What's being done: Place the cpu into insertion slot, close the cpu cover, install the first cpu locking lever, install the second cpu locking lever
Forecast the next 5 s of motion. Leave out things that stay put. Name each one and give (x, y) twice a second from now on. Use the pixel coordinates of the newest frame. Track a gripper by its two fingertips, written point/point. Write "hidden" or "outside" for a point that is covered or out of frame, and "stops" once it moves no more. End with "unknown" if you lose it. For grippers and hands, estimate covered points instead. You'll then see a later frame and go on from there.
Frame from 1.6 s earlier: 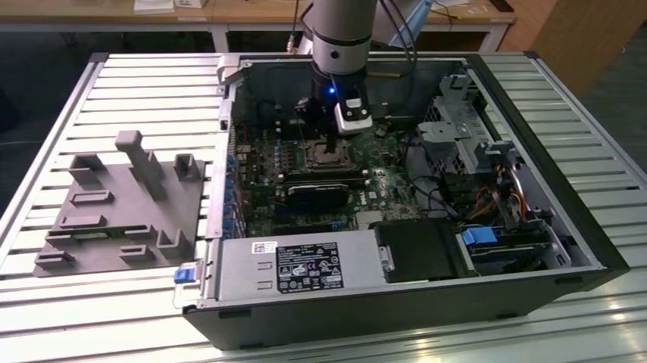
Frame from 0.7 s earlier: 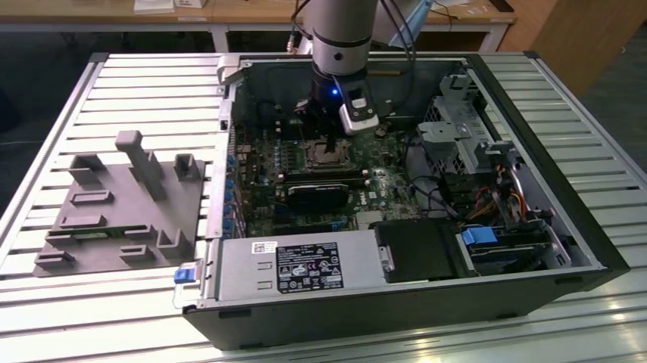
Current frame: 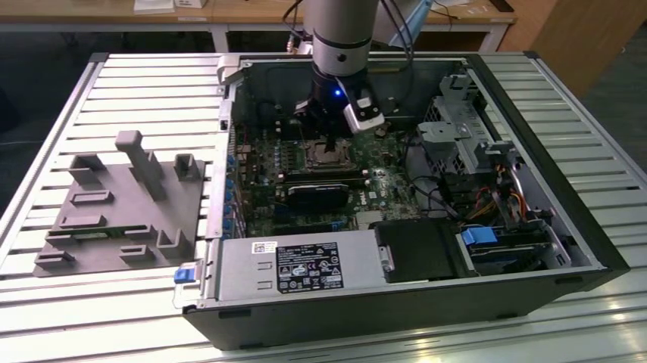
gripper: (332, 148)/(331, 148) (331, 147)/(331, 147) (331, 147)/(331, 147) (332, 144)/(332, 144) (333, 141)/(332, 141) (333, 140)/(332, 140) (333, 140)/(332, 140) (333, 140)/(332, 140) (331, 140)/(330, 140) (326, 140)/(325, 140) (320, 141)/(319, 141)

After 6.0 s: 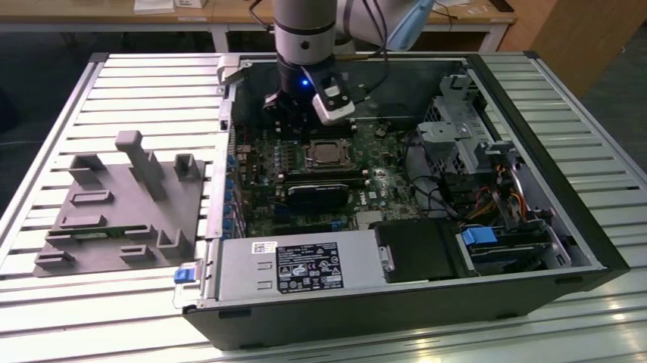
gripper: (308, 141)/(307, 141) (302, 141)/(302, 141) (300, 141)/(300, 141) (300, 138)/(299, 138) (300, 135)/(299, 135) (299, 133)/(299, 133) (295, 132)/(295, 132) (295, 132)/(295, 132) (295, 131)/(295, 131) (293, 130)/(293, 130) (291, 123)/(291, 123)

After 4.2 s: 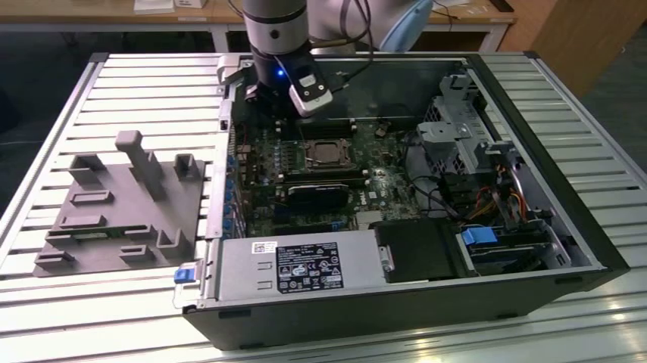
metal cpu locking lever: (298, 125) (298, 125) (298, 125) (298, 125) (299, 125) (301, 124) (308, 127) (316, 131) (321, 133) stops
gripper: (295, 131)/(295, 131) (292, 127)/(292, 127) (291, 121)/(291, 121) (289, 116)/(289, 116) (290, 115)/(290, 115) (294, 115)/(294, 115) (302, 115)/(302, 115) (309, 115)/(308, 115) (311, 115)/(311, 115) stops

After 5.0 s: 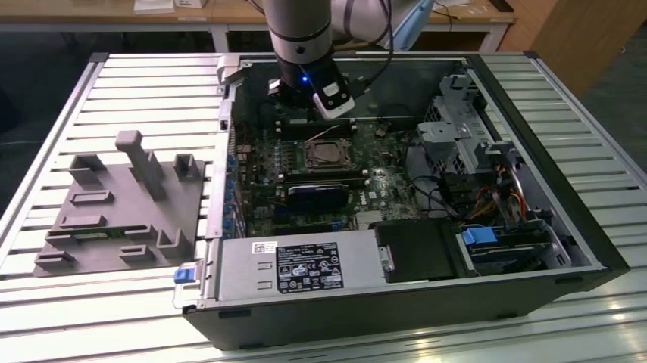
gripper: (314, 116)/(314, 116) (315, 116)/(314, 116) (317, 118)/(317, 118) (319, 119)/(318, 119) (319, 123)/(319, 123) (320, 126)/(319, 126) (322, 126)/(321, 127) (324, 127)/(324, 127) stops

